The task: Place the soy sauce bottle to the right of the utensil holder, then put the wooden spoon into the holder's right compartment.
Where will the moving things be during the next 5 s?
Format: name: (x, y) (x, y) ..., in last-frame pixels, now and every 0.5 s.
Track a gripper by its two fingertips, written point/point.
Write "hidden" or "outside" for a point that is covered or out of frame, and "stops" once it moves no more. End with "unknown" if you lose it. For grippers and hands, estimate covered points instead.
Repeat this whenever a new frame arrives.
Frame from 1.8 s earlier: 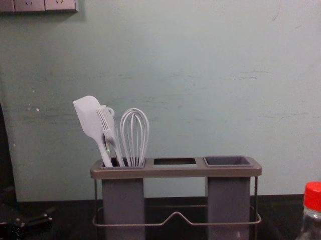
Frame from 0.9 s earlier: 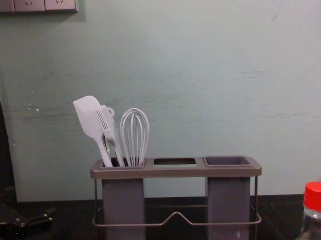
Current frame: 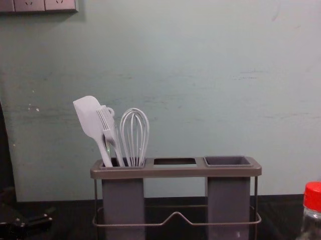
soy sauce bottle with red cap: (313, 227) (313, 227) (313, 227) (313, 227) (313, 227) (314, 227) (315, 227) (320, 220) (310, 203) (299, 203) (288, 202)
robot's right gripper: (310, 214)/outside outside outside outside (290, 207)/outside (284, 206)/(318, 186) (295, 198)/(313, 188) (308, 184)/outside (299, 156)/(311, 151) (283, 156)/(295, 151) (274, 157)/(286, 153)

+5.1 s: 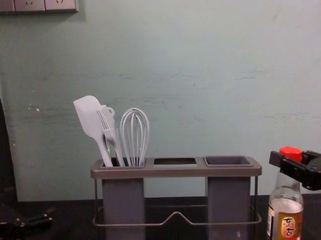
soy sauce bottle with red cap: (286, 202) (283, 202) (280, 203) (278, 204) stops
robot's right gripper: (273, 158)/(285, 154) (271, 158)/(282, 154) (267, 159)/(281, 155) (279, 121)/(310, 113) (253, 204)/(290, 189) outside/(274, 225) outside/(275, 228) outside outside outside outside

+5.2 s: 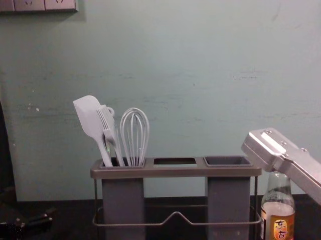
wooden spoon: hidden hidden hidden hidden hidden (275, 191) (291, 141) (291, 141) (285, 137) (252, 111) (222, 71)
robot's right gripper: outside outside outside outside outside (227, 169)/(263, 153) (248, 116)/(288, 103) (247, 117)/(287, 104) (241, 113)/(280, 102) (205, 69)/(239, 62) (185, 30)/(216, 28)

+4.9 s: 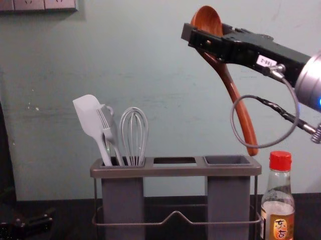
wooden spoon: (223, 71) (219, 71) (217, 80) (217, 99) (220, 125) (222, 139) (222, 148) (214, 161) stops
robot's right gripper: (186, 33)/(218, 31) (189, 31)/(219, 30) (188, 38)/(218, 38) (192, 57)/(222, 58) (201, 89)/(230, 90) (203, 97)/(233, 98) (204, 98)/(237, 99) (206, 95)/(241, 98) (205, 92)/(240, 95) (243, 60)/(278, 65) (307, 67)/outside

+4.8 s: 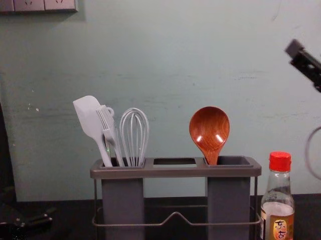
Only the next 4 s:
robot's right gripper: (291, 47)/outside (316, 121)/outside (315, 170)/outside (311, 174)/outside stops

